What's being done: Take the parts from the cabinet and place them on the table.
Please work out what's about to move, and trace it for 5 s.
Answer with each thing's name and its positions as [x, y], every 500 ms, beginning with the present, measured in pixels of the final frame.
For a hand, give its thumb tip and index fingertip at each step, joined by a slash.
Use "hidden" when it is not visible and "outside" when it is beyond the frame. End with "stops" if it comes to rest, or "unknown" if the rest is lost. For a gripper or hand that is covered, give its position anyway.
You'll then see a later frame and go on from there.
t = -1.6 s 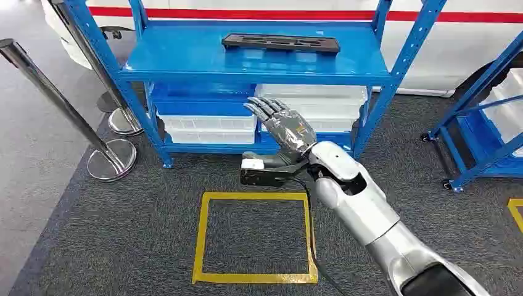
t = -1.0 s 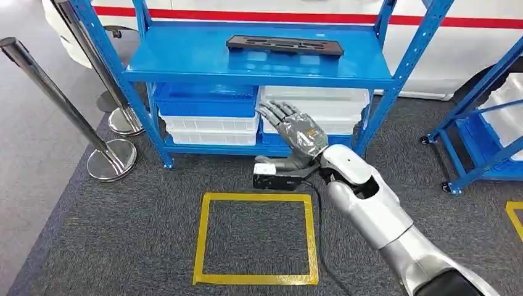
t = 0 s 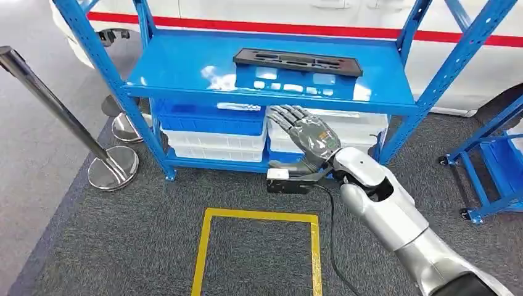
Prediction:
black license plate holder: [297, 62] [302, 83] [307, 105] [316, 130] [325, 154] [330, 168] [327, 168] [329, 162] [336, 153] [339, 154] [328, 150]
five-fingered robot hand: [269, 163]/[267, 115] [272, 166]/[269, 118] [274, 170]/[271, 121] [277, 177]/[271, 128] [280, 183]/[271, 134] [283, 185]/[270, 139] [287, 181]/[270, 144] [294, 171]/[283, 146] [306, 169]/[297, 152] [309, 170]/[298, 155] [305, 166]/[293, 150]

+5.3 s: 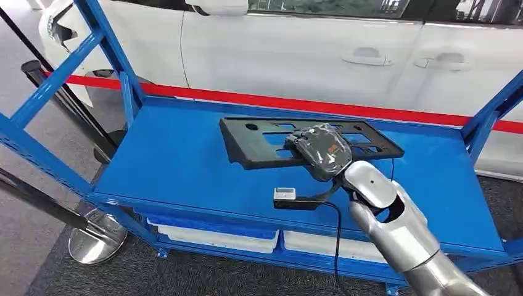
black license plate holder: [309, 142] [318, 142] [323, 144] [322, 148] [320, 148] [320, 145] [326, 148] [327, 155] [334, 158] stops
five-fingered robot hand: [299, 160]/[286, 142] [305, 164]/[292, 143] [305, 168]/[293, 148] [302, 173]/[289, 153] [300, 173]/[287, 153] [300, 170]/[286, 150] [303, 173]/[289, 154] [305, 177]/[291, 157] [311, 180]/[298, 160] [315, 180]/[302, 161] [314, 176]/[301, 157]

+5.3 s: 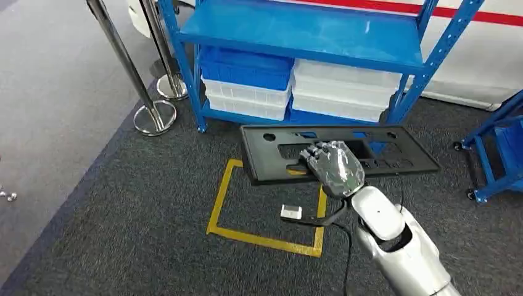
black license plate holder: [336, 153] [333, 153] [327, 154] [323, 158] [320, 162] [318, 169] [321, 185] [324, 190] [323, 178] [329, 158] [329, 143]
five-fingered robot hand: [313, 173]/[300, 154] [309, 173]/[296, 153] [306, 173]/[293, 154] [302, 178]/[288, 160] [298, 184]/[283, 166] [295, 191]/[280, 174] [300, 206]/[285, 188] [302, 212]/[288, 193] [303, 199]/[289, 180] [309, 176]/[296, 157] [310, 161]/[298, 141]

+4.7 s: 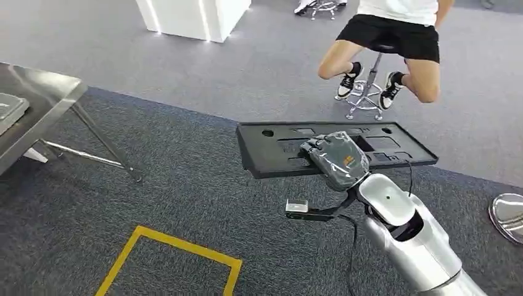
black license plate holder: [334, 149] [326, 140] [331, 136] [327, 137] [325, 137] [322, 132] [324, 132] [322, 131] [320, 131] [328, 117] [330, 115]
five-fingered robot hand: [313, 167]/[301, 147] [308, 157]/[296, 137] [311, 154]/[299, 135] [307, 154]/[294, 135] [302, 156]/[289, 138] [295, 150]/[280, 133] [295, 152]/[280, 136] [293, 151]/[279, 135] [292, 151]/[277, 136] [296, 139]/[281, 122] [297, 137]/[283, 119]

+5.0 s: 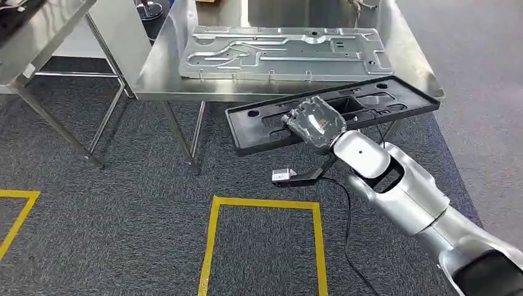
black license plate holder: [330, 114] [331, 117] [340, 113] [342, 115] [343, 119] [343, 120] [342, 122] [342, 127] [337, 131] [333, 140] [344, 155]
five-fingered robot hand: [297, 137]/[283, 119] [298, 139]/[284, 121] [302, 139]/[288, 120] [302, 142]/[288, 122] [303, 146]/[289, 126] [304, 146]/[290, 126] [303, 148]/[289, 128] [303, 150]/[289, 131] [301, 153]/[287, 134] [302, 157]/[293, 133] [291, 171]/[284, 123]

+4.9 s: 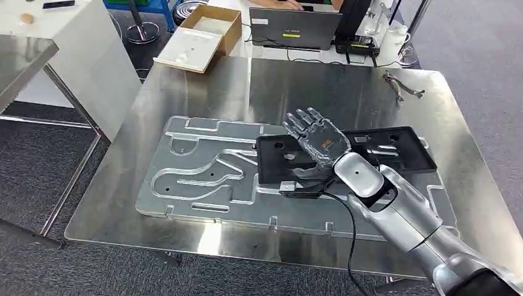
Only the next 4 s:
black license plate holder: [344, 155] [344, 156] [345, 157] [339, 153] [330, 140] [327, 123] [318, 99] [326, 82] [314, 64]
five-fingered robot hand: [291, 171]/[284, 123] [289, 171]/[284, 123] [284, 173]/[280, 125] [275, 183]/[267, 131] [276, 195]/[267, 138] [273, 214]/[265, 152] [271, 224]/[265, 163] [276, 252]/[270, 193] [282, 258]/[277, 201]

